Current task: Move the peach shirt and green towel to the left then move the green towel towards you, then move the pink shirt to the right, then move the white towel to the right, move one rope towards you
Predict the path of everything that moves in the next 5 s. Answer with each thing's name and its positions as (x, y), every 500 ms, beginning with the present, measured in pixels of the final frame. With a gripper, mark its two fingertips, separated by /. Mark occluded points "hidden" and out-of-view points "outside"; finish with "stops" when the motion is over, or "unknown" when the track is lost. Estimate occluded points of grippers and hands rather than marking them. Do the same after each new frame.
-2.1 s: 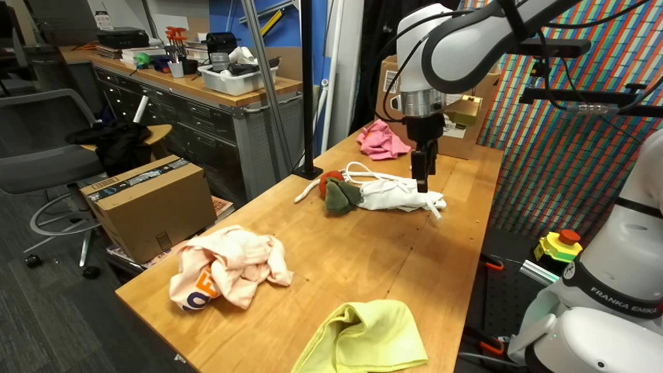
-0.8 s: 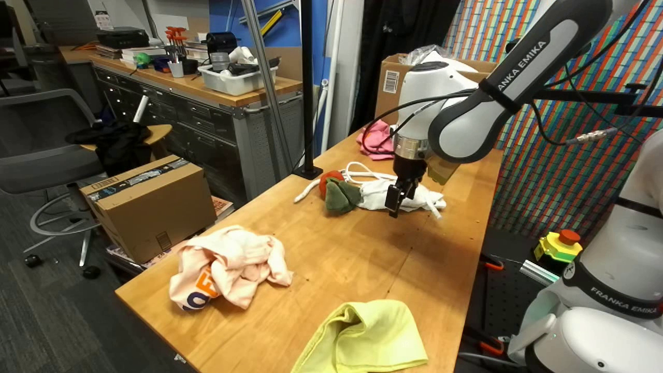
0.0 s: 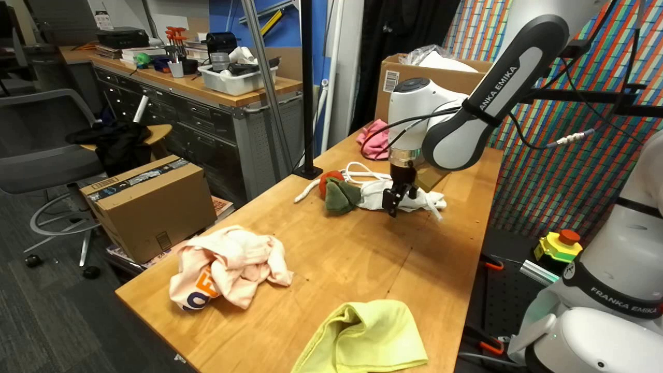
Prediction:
white towel: (400, 196) (400, 196) (398, 195) (393, 190) (384, 170) (374, 143) (377, 123) (402, 113) (432, 112) (458, 111) (467, 117)
gripper: (411, 197)/(394, 215) (413, 200)/(394, 216) (406, 202)/(395, 208) (398, 198)/(396, 199) (387, 161)/(385, 161) (383, 124)/(381, 124) (391, 105)/(389, 104) (414, 96)/(411, 95) (441, 95)/(439, 94) (468, 88)/(465, 88) (480, 85)/(472, 85)

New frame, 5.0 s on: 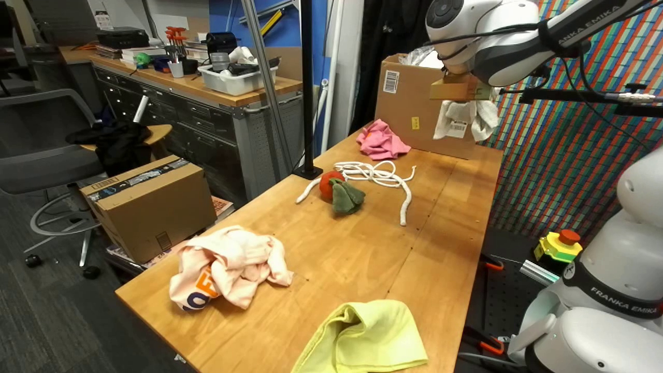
white towel: (467, 117) (461, 136) (455, 155) (450, 172) stops
gripper: (480, 85)/(472, 85) (476, 93)/(451, 95) (454, 102)/(423, 106) (420, 129)/(390, 133) (406, 154)/(379, 159) (400, 163)/(374, 169) (399, 170)/(374, 178) (392, 171)/(368, 180) (382, 166)/(358, 174) (378, 157)/(356, 166) (379, 158)/(357, 166)

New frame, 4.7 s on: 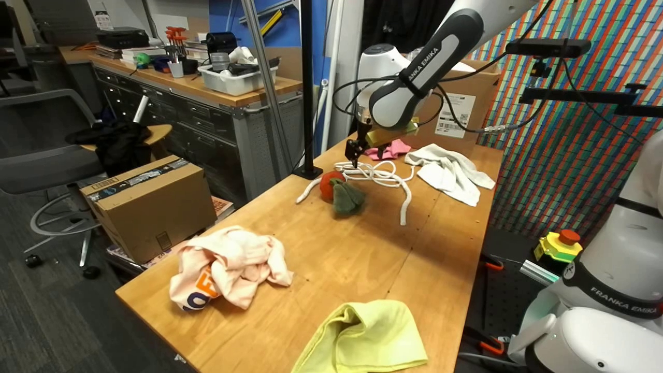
thin white rope: (374, 173) (374, 173) (374, 173) (374, 173) (374, 173) (374, 173) (374, 173) (374, 173) (374, 171) (371, 167) (370, 154)
gripper: (379, 157)/(356, 166) (379, 157)/(357, 166) (379, 157)/(358, 167) (385, 156)/(365, 166) (387, 160)/(368, 170) (388, 162)/(369, 173) (388, 164)/(370, 174) (383, 170)/(376, 174) (379, 170)/(378, 170) (375, 159)/(374, 159) (374, 139)/(373, 139)

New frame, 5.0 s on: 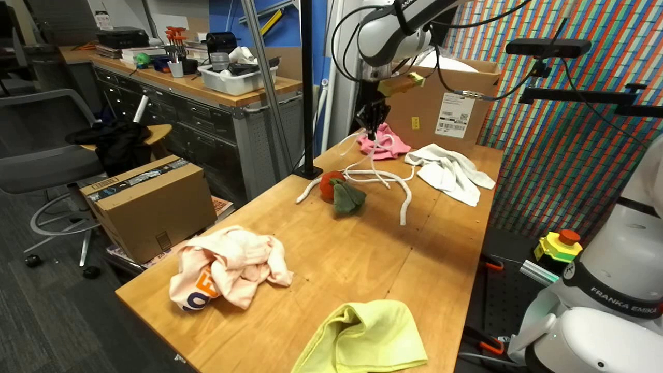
thin white rope: (370, 154) (375, 138) (388, 123) (402, 107) (411, 96) (406, 96) (405, 94) (424, 87) (428, 104) (428, 101) (441, 121)
gripper: (374, 139)/(373, 139) (383, 118)/(382, 119) (402, 105)/(401, 106) (418, 75)/(418, 75) (427, 37)/(427, 37) outside outside outside outside outside (462, 39)/(462, 38)

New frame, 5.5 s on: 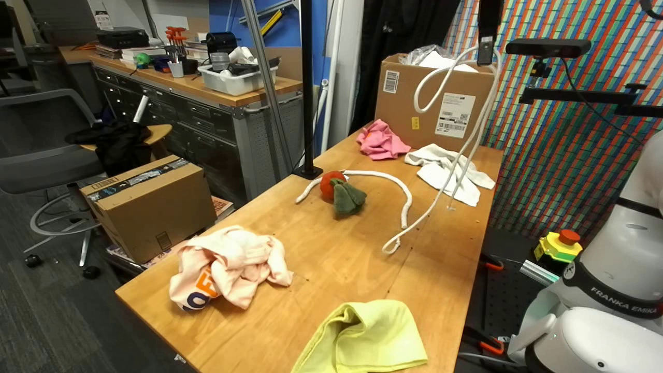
thin white rope: (454, 141) (470, 166) (467, 190) (451, 207) (436, 219) (427, 229) (425, 237) (421, 243) (410, 244) (402, 246) (399, 249)
gripper: (484, 66)/(484, 65) (501, 103)/(502, 103) (502, 133)/(502, 134) (466, 156)/(467, 156) (429, 172)/(429, 173) (416, 190)/(416, 191) (415, 208)/(415, 209) (393, 217)/(393, 218) (372, 219)/(371, 219) (372, 225)/(372, 226) (376, 225)/(369, 233)

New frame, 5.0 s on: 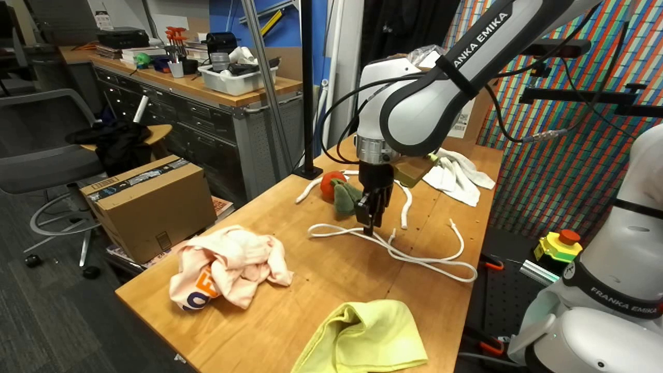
gripper: (376, 225)/(369, 233) (380, 214)/(363, 231) (381, 197)/(365, 214) (387, 173)/(372, 191) (374, 173)/(358, 191) (355, 175)/(337, 194) (332, 159)/(311, 174) (340, 161)/(319, 176) (348, 159)/(328, 174) (351, 175)/(332, 190) (352, 182)/(333, 197)

